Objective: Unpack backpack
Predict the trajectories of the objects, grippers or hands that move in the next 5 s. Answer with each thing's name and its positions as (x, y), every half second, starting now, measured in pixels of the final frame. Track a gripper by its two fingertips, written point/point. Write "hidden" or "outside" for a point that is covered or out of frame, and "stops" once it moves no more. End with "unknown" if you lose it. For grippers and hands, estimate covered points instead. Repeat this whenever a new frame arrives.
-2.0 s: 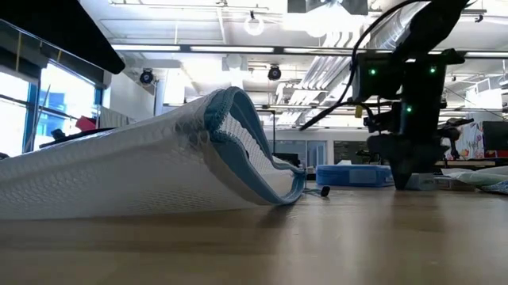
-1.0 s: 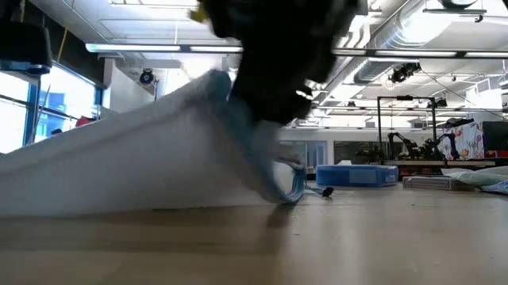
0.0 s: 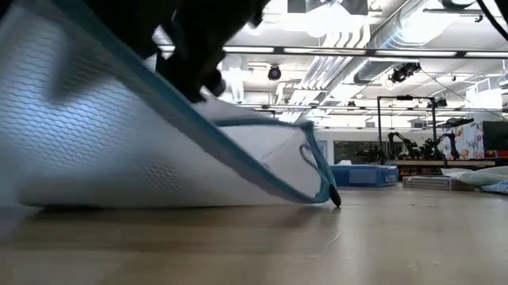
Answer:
white mesh pouch with blue zipper: (139, 135) (135, 173) (135, 169) (135, 169) (135, 169) (135, 169) (135, 169) (135, 169) (139, 146) (139, 146) (132, 156)
white USB wall charger: hidden (63, 189) (63, 189) (63, 189) (63, 189) (63, 189) (63, 189) (63, 189) hidden hidden (53, 188)
blue snack bar packet: (500, 188) (500, 188) (500, 188) (500, 188) (500, 188) (495, 186) (460, 150) (250, 127) (107, 136) (92, 147) (85, 154)
white and green packet: (481, 177) (481, 177) (481, 177) (481, 177) (481, 177) (478, 177) (491, 188) stops
left gripper: outside (20, 109)/(28, 103) (70, 77)/(79, 70) (70, 77)/(79, 70) (65, 82)/(75, 74) (65, 82)/(75, 74) (71, 82)/(82, 74) (49, 93)/(59, 88) (20, 111)/(32, 99) (11, 108)/(23, 97) (15, 123)/(27, 112)
right gripper: (54, 103)/(131, 111) (289, 108)/(302, 91) (447, 164)/(454, 161) (498, 174)/(506, 171) (500, 198)/(506, 194) (506, 196)/(506, 188) outside (258, 157)/(278, 146) (121, 144)/(143, 144) (101, 122)/(134, 133) (308, 127)/(295, 131)

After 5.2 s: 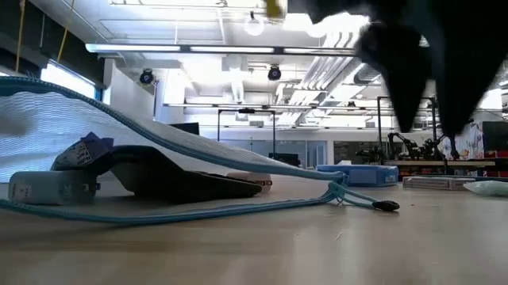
white mesh pouch with blue zipper: (127, 162) (127, 163) (127, 164) (127, 164) (127, 163) (129, 156) (129, 146) (129, 157) (131, 166) (131, 165) (129, 163)
blue snack bar packet: (84, 156) (84, 156) (84, 156) (84, 156) (84, 156) (84, 160) hidden (107, 170) (113, 176) (121, 180) (123, 180)
white and green packet: (491, 188) (491, 188) (485, 186) (449, 142) (293, 59) (105, 116) (83, 139) (75, 156) (61, 175) (66, 177) (70, 177)
left gripper: (20, 133)/(32, 123) (14, 136)/(24, 128) (21, 135)/(33, 127) (25, 125)/(36, 117) (36, 95)/(46, 87) outside outside outside outside outside outside
right gripper: (451, 137)/(405, 132) (504, 180)/(495, 174) (485, 193)/(499, 190) (452, 183)/(468, 176) outside (94, 121)/(118, 110) (72, 137)/(91, 128) (68, 135)/(94, 125) (25, 161)/(52, 148) (50, 169)/(67, 160) (34, 188)/(43, 182)

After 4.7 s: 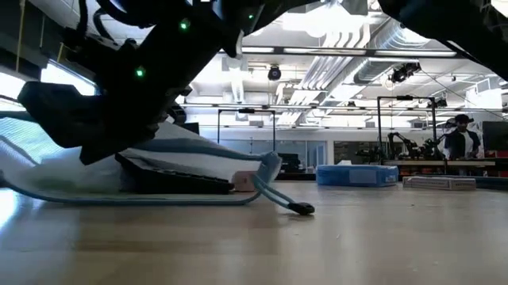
playing card box: (439, 184) (439, 184) (439, 184) (437, 184) (428, 184) (421, 185) (391, 186) (371, 187) stops
left gripper: outside outside outside outside (21, 86)/(32, 78) (21, 87)/(32, 79) (21, 87)/(32, 78) (21, 86)/(32, 78) (21, 87)/(32, 78) (5, 91)/(16, 82) (10, 92)/(21, 82)
right gripper: (84, 164)/(95, 159) (0, 204)/(8, 198) (336, 170)/(342, 168) (388, 157)/(393, 156) (413, 172)/(418, 171) (434, 179)/(440, 177) (421, 181)/(427, 178) (401, 157)/(407, 154) (391, 169)/(375, 158) (414, 196)/(434, 192) (374, 179)/(403, 179)

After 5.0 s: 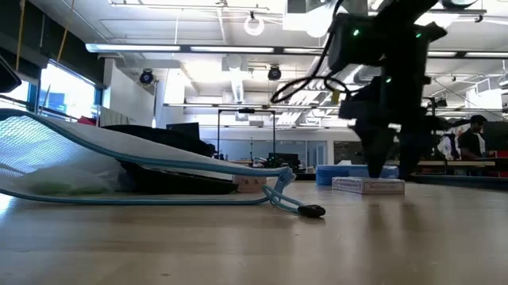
playing card box: (368, 185) (348, 184) (376, 186) (404, 187) (414, 188) (405, 188) (409, 188) (410, 188) (412, 183) (414, 191) (414, 191)
left gripper: (10, 92)/(21, 82) outside outside outside outside outside outside outside outside (0, 74)/(6, 70) outside
right gripper: (374, 179)/(403, 179) (351, 180)/(385, 181) (367, 172)/(396, 171) (383, 164)/(407, 161) (395, 168)/(422, 166) (402, 181)/(434, 177) (404, 185)/(430, 179) (401, 196)/(424, 190) (413, 191)/(421, 184) (407, 173)/(414, 167) (410, 192)/(418, 187)

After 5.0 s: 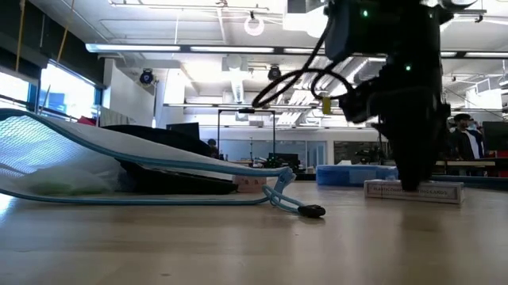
white mesh pouch with blue zipper: (127, 163) (127, 163) (127, 163) (126, 160) (131, 157) (158, 147) (184, 134) (174, 131) (160, 133) (154, 138) (151, 151)
black angled plastic tool: (171, 178) (171, 178) (171, 178) (171, 178) (178, 178) (203, 177) (225, 177) (218, 177) (202, 176) (192, 176) (184, 176)
pink eraser: (250, 182) (250, 182) (250, 182) (250, 182) (255, 182) (271, 181) (278, 177) (265, 177) (250, 177) (240, 179) (230, 180)
blue snack bar packet: (123, 180) (123, 180) (123, 180) (123, 180) (129, 181) (156, 183) (183, 184) hidden (158, 185) (146, 185) (139, 185)
white and green packet: (67, 177) (67, 177) (67, 177) (67, 177) (71, 178) (95, 178) (123, 176) (113, 177) (98, 179) (84, 181) (74, 185)
playing card box: (414, 191) (383, 144) (352, 97) (336, 87) (309, 66) (273, 48) (244, 63) (210, 88) (183, 103) (169, 102) (156, 130)
left gripper: outside outside (46, 76)/(58, 67) (65, 111)/(79, 95) (107, 131)/(118, 112) (180, 105)/(186, 87) (224, 66)/(232, 51) (218, 62)/(226, 48) (205, 67)/(214, 55) (207, 86)/(217, 72) (199, 116)/(208, 103)
right gripper: (410, 192)/(418, 187) (381, 144)/(399, 144) (353, 97)/(379, 101) (336, 89)/(366, 101) (305, 57)/(337, 81) (264, 25)/(296, 60) (236, 53)/(272, 82) (199, 88)/(242, 108) (167, 109)/(216, 125) (155, 108)/(211, 126) (142, 141)/(200, 146)

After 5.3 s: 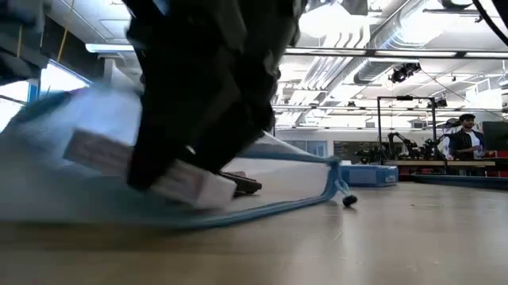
white mesh pouch with blue zipper: (151, 164) (137, 153) (122, 151) (110, 148) (108, 148) (113, 159) (117, 155) (119, 149) (115, 139) (125, 151) (135, 162)
black angled plastic tool: (181, 176) (159, 173) (139, 172) (121, 172) (111, 172) (110, 172) (110, 172) (110, 172) (132, 174) (167, 179) (198, 183)
pink eraser: (226, 180) hidden hidden hidden hidden hidden hidden hidden (192, 179) (243, 184) (290, 188)
blue snack bar packet: hidden hidden hidden hidden hidden (94, 185) (94, 185) (94, 185) (101, 186) (119, 187) (135, 188)
white and green packet: (71, 188) hidden hidden (44, 178) hidden (56, 192) (56, 192) (56, 192) (56, 194) stops
playing card box: (149, 169) (125, 173) (95, 183) (75, 190) hidden (38, 169) (46, 169) (49, 168) (33, 170) (44, 174) (56, 177)
left gripper: (187, 142)/(194, 131) (191, 126)/(199, 116) (195, 112)/(204, 103) (198, 103)/(208, 95) outside outside outside outside outside outside outside
right gripper: (133, 187)/(190, 172) (158, 180)/(204, 166) (175, 184)/(215, 168) (141, 171)/(177, 167) (109, 134)/(135, 160) (237, 130)/(246, 158) (266, 145)/(288, 168) (242, 158)/(261, 181) (286, 181)/(294, 181) (314, 164)/(359, 178) (337, 147)/(417, 176)

